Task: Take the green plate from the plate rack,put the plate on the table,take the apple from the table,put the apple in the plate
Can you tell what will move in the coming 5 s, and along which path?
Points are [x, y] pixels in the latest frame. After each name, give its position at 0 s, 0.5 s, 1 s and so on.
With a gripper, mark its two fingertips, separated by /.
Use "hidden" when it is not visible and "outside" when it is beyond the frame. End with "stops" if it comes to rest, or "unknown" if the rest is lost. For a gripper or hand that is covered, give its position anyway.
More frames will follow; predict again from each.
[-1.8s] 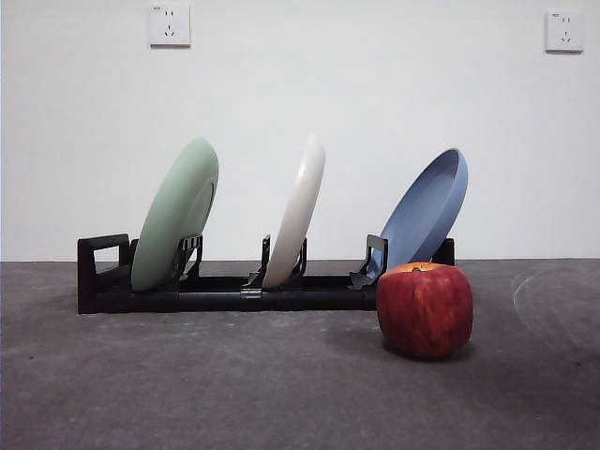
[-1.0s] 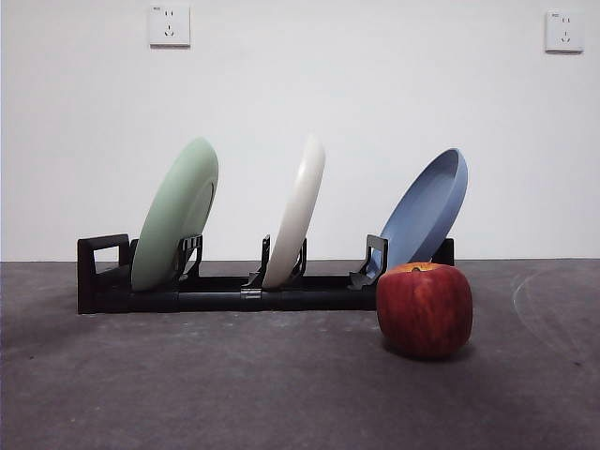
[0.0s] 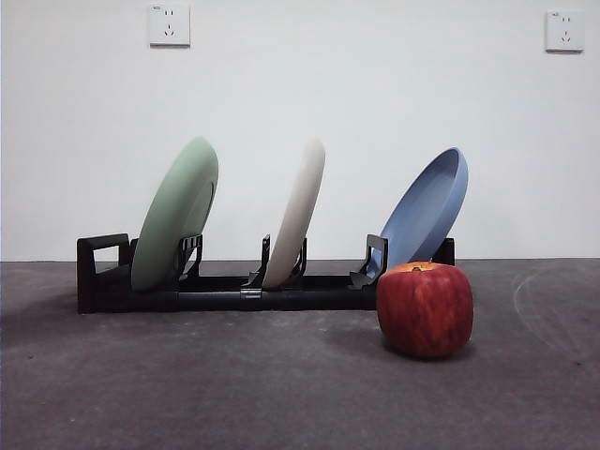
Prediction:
green plate: [175, 214] [175, 214] [175, 214] [175, 214] [175, 214] [175, 213] [178, 209] [184, 162] [197, 72] hidden [103, 5]
left gripper: outside [116, 8]/[150, 0] [165, 28]/[201, 0] [162, 113]/[214, 89] [169, 143]/[215, 128] [184, 152]/[214, 147] [200, 146]/[213, 149] [210, 106]/[221, 110] outside outside outside

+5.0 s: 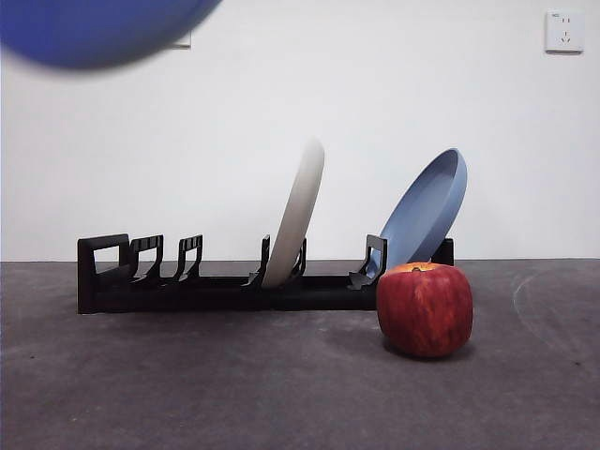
green plate: [103, 5] [155, 268] [147, 337] [153, 350] stops
red apple: [424, 310] [424, 310] [424, 310] [424, 310] [424, 310] [424, 310] [424, 310] [424, 310] [424, 310] [427, 292] [238, 31]
left gripper: outside [208, 232]/[228, 242] [202, 349]/[221, 363] [202, 362]/[245, 382] [210, 300]/[266, 307] outside outside outside outside outside outside
right gripper: outside outside outside outside outside outside outside [369, 144]/[457, 182] [371, 257]/[465, 268] [387, 280]/[471, 275] [211, 14]/[282, 32]

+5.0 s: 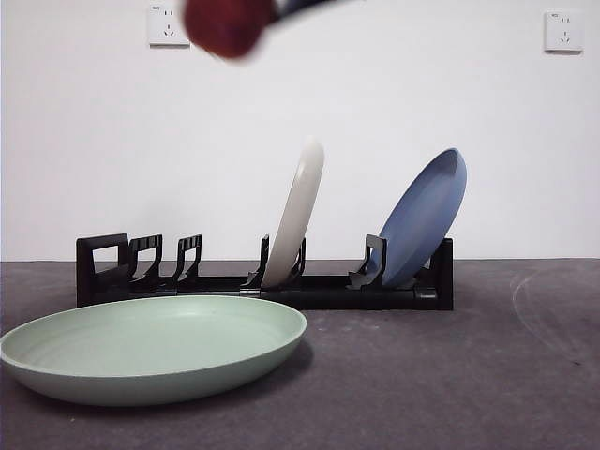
red apple: [228, 17] [173, 193] [169, 281] [181, 303] [180, 309] stops
right gripper: [202, 0]/[272, 19] [135, 176]/[220, 185] [130, 268]/[216, 266] [142, 293]/[226, 285] [136, 305]/[233, 296] [130, 292]/[239, 286] [182, 78]/[262, 112] outside outside outside outside

